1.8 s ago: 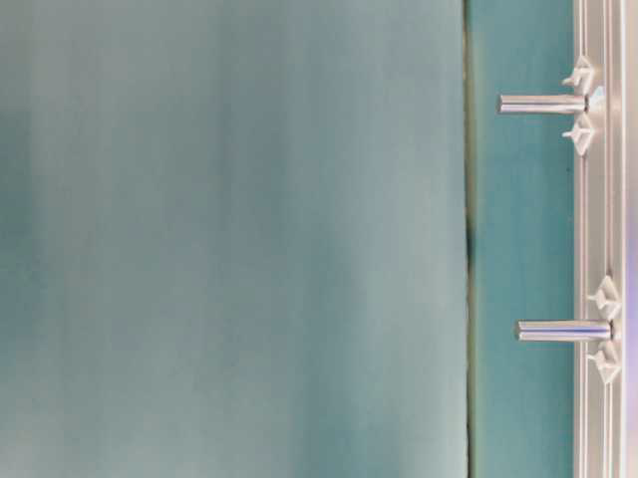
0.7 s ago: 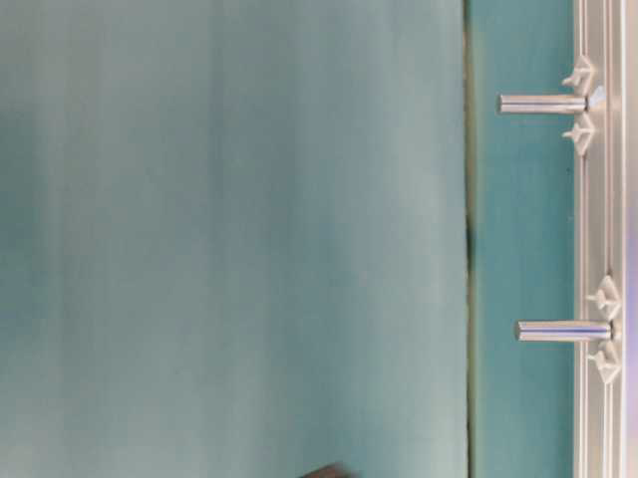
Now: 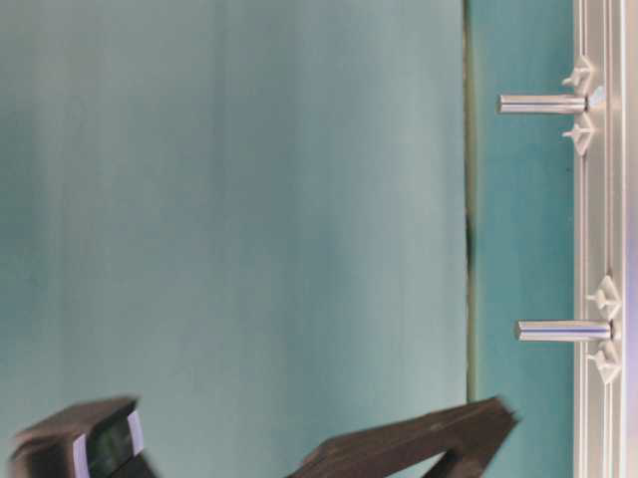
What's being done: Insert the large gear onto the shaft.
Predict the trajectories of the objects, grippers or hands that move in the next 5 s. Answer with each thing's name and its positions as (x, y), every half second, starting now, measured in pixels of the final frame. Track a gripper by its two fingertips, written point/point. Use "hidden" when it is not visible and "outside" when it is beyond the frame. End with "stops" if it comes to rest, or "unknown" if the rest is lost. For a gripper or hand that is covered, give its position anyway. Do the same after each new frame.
black robot gripper: (511, 413)/(503, 405) (615, 378)/(607, 369) outside outside outside outside outside outside outside outside outside

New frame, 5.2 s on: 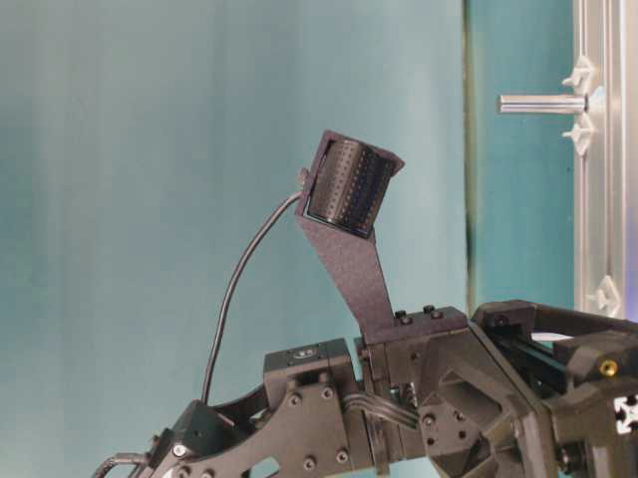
large blue gear: hidden hidden hidden hidden hidden hidden hidden hidden (636, 378) (624, 320) (545, 257)
black robot gripper: outside outside outside outside outside outside outside outside outside (632, 287)/(583, 281) (541, 254)/(508, 254)

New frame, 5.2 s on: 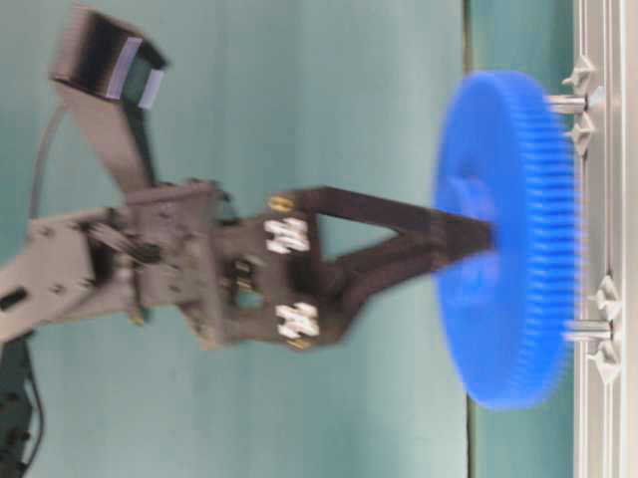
large blue gear: (506, 240) (465, 179) (433, 119) (447, 95) (477, 97) (497, 102) (505, 102) (504, 104) (502, 106) (502, 105) (518, 104)
black robot gripper: (491, 236)/(467, 239) (452, 180)/(432, 182) (424, 118)/(407, 121) (439, 90)/(423, 94) (472, 89)/(454, 95) (492, 93)/(473, 98) (500, 93)/(481, 98) (500, 95)/(481, 100) (499, 97)/(480, 102) stops

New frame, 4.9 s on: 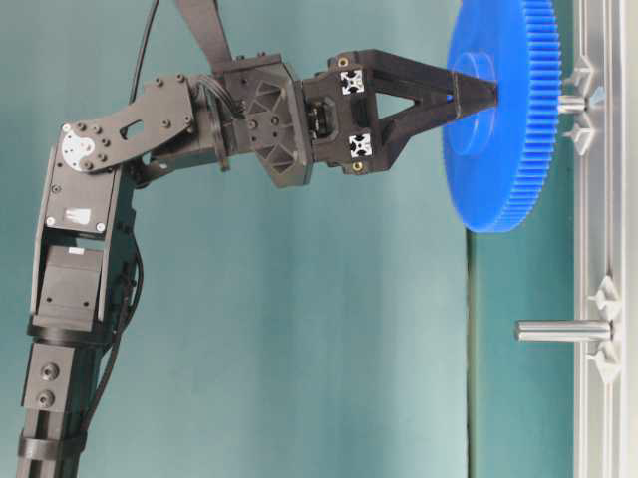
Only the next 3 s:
large blue gear: (501, 104) (570, 105) stops
black robot gripper: (496, 94)/(478, 99) (490, 97)/(471, 100) (488, 99)/(466, 103) (484, 102)/(457, 105) (462, 88)/(434, 95) (438, 79)/(411, 92) (438, 80)/(410, 95)

